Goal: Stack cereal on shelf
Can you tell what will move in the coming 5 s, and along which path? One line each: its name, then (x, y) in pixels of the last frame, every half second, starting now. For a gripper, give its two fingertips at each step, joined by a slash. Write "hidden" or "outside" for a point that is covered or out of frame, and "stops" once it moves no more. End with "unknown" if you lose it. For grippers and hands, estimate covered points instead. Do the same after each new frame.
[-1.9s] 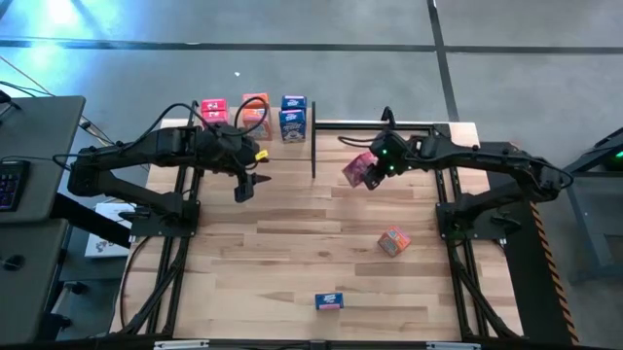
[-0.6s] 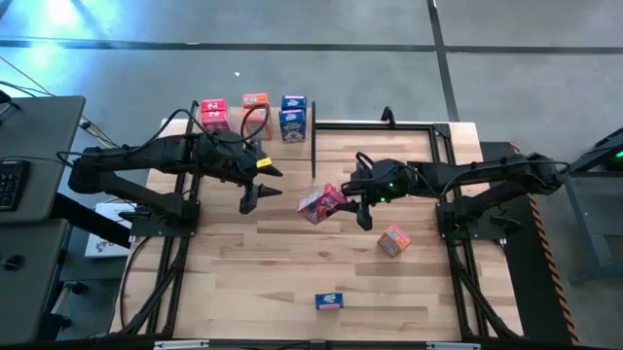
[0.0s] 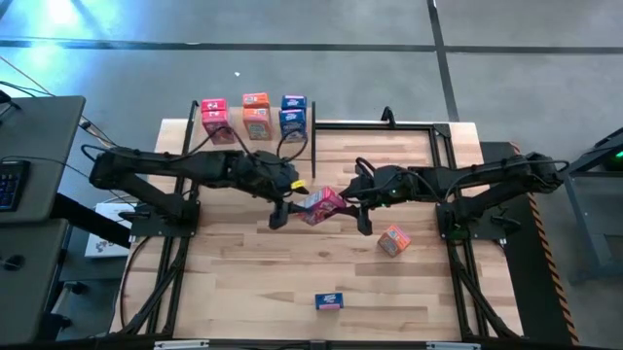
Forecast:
pink cereal box: (321, 206) (320, 207) (319, 207) (317, 207) (315, 205) (313, 203) (312, 201) (302, 193) (295, 190) (286, 184) (267, 171)
robot's left gripper: (308, 193)/(307, 209) (315, 193)/(315, 209) (315, 193)/(315, 209) (316, 194)/(317, 207) (316, 196)/(316, 207) (316, 197)/(316, 207) (313, 193)/(312, 204) (297, 176)/(298, 187) (292, 178)/(294, 190) (288, 175)/(289, 187) (262, 156)/(264, 168)
robot's right gripper: (333, 210)/(333, 199) (333, 212)/(333, 201) (331, 212)/(330, 202) (329, 211)/(329, 200) (329, 210)/(328, 200) (329, 213)/(328, 200) (335, 215)/(333, 195) (359, 200)/(358, 180) (373, 204)/(372, 185) (386, 212)/(384, 194) (391, 213)/(388, 196)

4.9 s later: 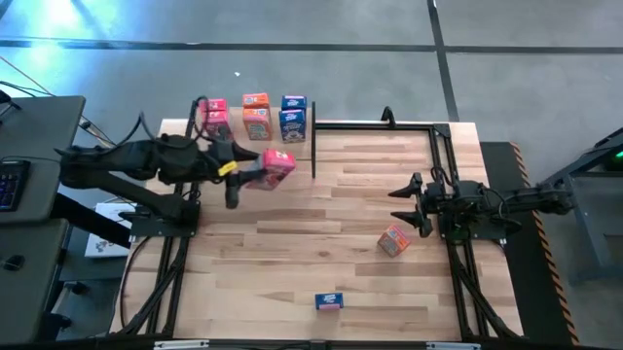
pink cereal box: (270, 170) (257, 173) (256, 181) (259, 189) (261, 193) (265, 196) (270, 198) stops
robot's left gripper: (266, 158)/(268, 170) (247, 160)/(250, 171) (246, 171)/(249, 181) (251, 180)/(254, 190) (253, 186)/(255, 195) (257, 184)/(259, 193) (265, 188)/(268, 197) (269, 193)/(272, 202) (269, 195)/(272, 203) (269, 196)/(272, 205) (267, 196)/(272, 208)

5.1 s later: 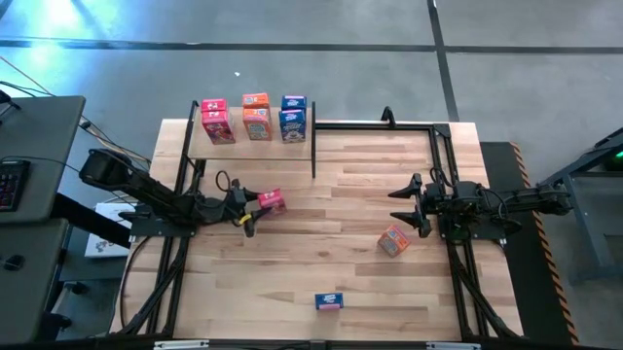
pink cereal box: (273, 202) (273, 202) (273, 202) (273, 202) (273, 202) (273, 202) (273, 202) (272, 203) (261, 203) (238, 194) (226, 179)
robot's left gripper: (267, 197)/(271, 209) (265, 194)/(270, 206) (266, 189)/(270, 202) (262, 184)/(268, 198) (267, 186)/(273, 201) (268, 189)/(275, 203) (269, 192)/(276, 206) (270, 194)/(274, 203) (263, 198)/(265, 206) (235, 189)/(236, 198) (221, 168)/(221, 178)

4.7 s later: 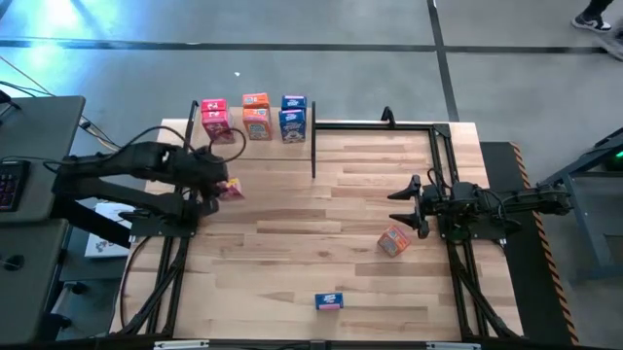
pink cereal box: (228, 189) (224, 173) (221, 157) (217, 141) stops
robot's left gripper: (227, 181)/(228, 190) (217, 157)/(218, 167) (212, 139)/(213, 149) (216, 137)/(216, 147) (219, 136)/(219, 145) (216, 131)/(217, 142) (216, 128)/(217, 141) (214, 123)/(216, 138) (209, 117)/(214, 132) (222, 130)/(226, 144) (233, 148)/(235, 163)

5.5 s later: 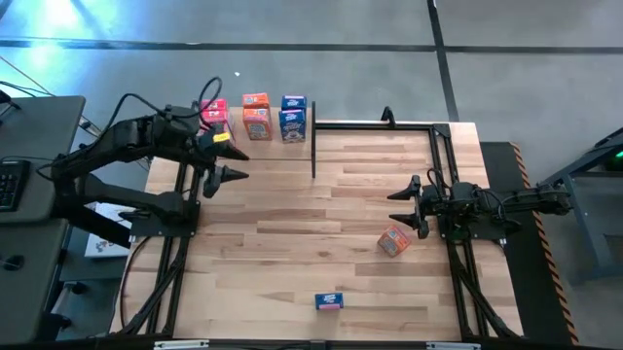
orange cereal box: (394, 241) (394, 241) (394, 241) (394, 241) (394, 241) (394, 241) (394, 241) (394, 241) (394, 241) (391, 241) (372, 238)
robot's left gripper: (249, 159)/(249, 174) (273, 175)/(272, 191) (284, 186)/(283, 202) (284, 184)/(283, 200) (285, 183)/(284, 199) stops
robot's right gripper: (389, 216)/(387, 199) (388, 213)/(387, 197) (392, 201)/(389, 191) (408, 185)/(403, 173) (397, 193)/(402, 185) (398, 220)/(409, 211) (398, 238)/(411, 227) (396, 245)/(409, 234) (397, 249)/(409, 239) (400, 248)/(407, 242) (383, 244)/(389, 236)

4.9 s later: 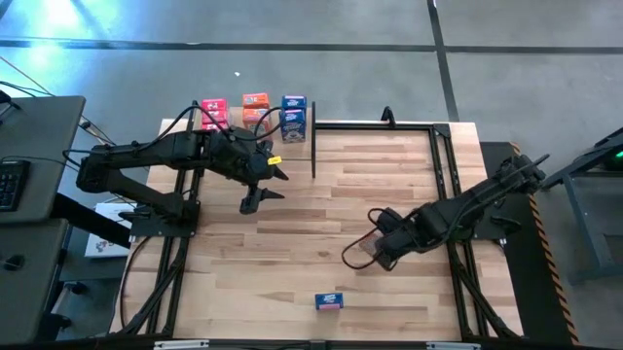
orange cereal box: (377, 242) (354, 223) (334, 209) (323, 216) (319, 219) (319, 219) (317, 219) (313, 218) (308, 217) stops
robot's left gripper: (287, 180)/(284, 196) (290, 178)/(288, 194) (290, 178)/(289, 193) (282, 183)/(282, 197) (291, 197)/(289, 212) (306, 202)/(303, 218) (307, 200)/(304, 216) stops
robot's right gripper: (388, 247)/(394, 240) (364, 220)/(369, 212) (347, 211)/(350, 202) (335, 217)/(337, 208) (331, 220)/(332, 210) (332, 220)/(333, 210) (329, 220)/(330, 211) (326, 216)/(328, 206) (322, 215)/(324, 205) stops

